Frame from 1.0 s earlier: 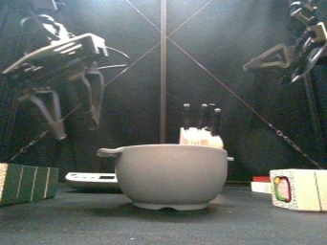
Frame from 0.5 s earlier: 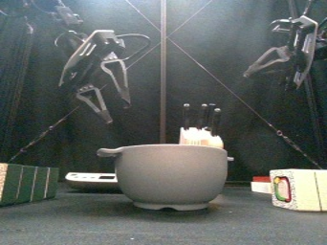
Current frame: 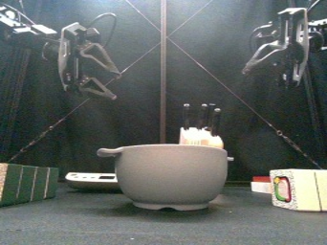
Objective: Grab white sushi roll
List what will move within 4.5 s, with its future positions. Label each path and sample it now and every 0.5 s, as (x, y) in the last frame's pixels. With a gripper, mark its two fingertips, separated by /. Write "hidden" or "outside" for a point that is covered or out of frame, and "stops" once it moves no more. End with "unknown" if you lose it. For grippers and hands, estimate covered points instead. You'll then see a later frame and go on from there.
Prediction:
left gripper: (114, 98)/(120, 76) (115, 100)/(117, 79) (115, 103)/(115, 81) (112, 105)/(112, 84) (110, 108)/(110, 87) (108, 111)/(108, 90) (103, 113)/(104, 92) (94, 110)/(96, 90) stops
right gripper: (244, 72)/(247, 76) (257, 85)/(257, 87) (271, 96)/(268, 96) (287, 99)/(283, 98) (301, 103)/(289, 115) (317, 130)/(293, 146) (325, 158)/(300, 168) (325, 187)/(301, 184) (325, 193)/(304, 187) (325, 194)/(307, 188)

